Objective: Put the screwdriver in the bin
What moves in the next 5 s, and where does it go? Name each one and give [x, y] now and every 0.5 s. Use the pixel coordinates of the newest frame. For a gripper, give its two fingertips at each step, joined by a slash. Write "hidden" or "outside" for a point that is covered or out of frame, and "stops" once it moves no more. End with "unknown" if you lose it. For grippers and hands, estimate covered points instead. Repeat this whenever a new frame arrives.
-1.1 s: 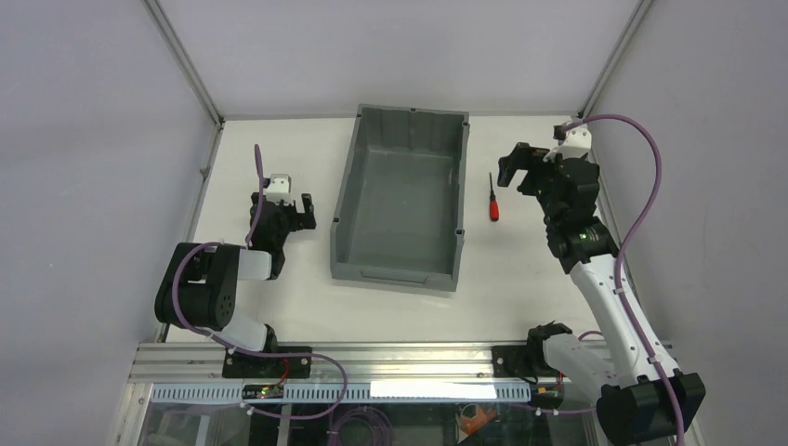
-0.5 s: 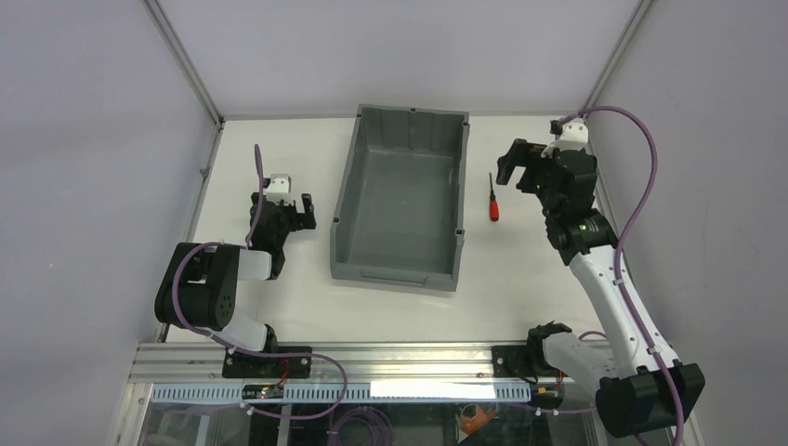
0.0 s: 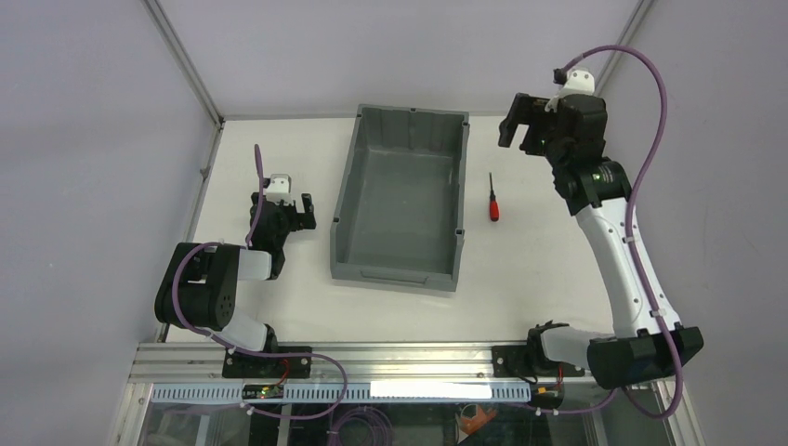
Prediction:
red-handled screwdriver: [494, 198] [494, 198] [494, 198] [494, 198] [494, 198] [496, 198] [500, 190] [509, 170] [506, 141] [471, 131] [432, 138]
right gripper: [504, 145]/[553, 156] [493, 144]/[541, 152] [483, 170]/[525, 175] [482, 196]/[513, 200] [486, 211]/[505, 213] [490, 210]/[501, 212] [494, 203]/[505, 205] [502, 185]/[514, 186] [499, 158]/[511, 160] [464, 150]/[476, 152] [425, 158]/[438, 159]

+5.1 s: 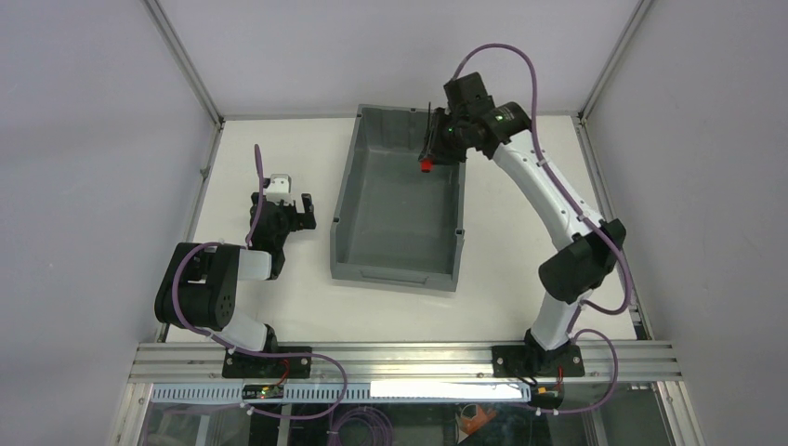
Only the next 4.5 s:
red-handled screwdriver: [427, 139] [409, 169] [404, 193] stops
right gripper: [421, 159]/[433, 160] [402, 184]/[414, 186] [398, 205]/[410, 207] [397, 210]/[410, 211] [390, 205]/[415, 206] [394, 172]/[429, 176] [423, 132]/[467, 141] [475, 132]/[523, 144] [493, 165]/[543, 174] [501, 200]/[551, 206]

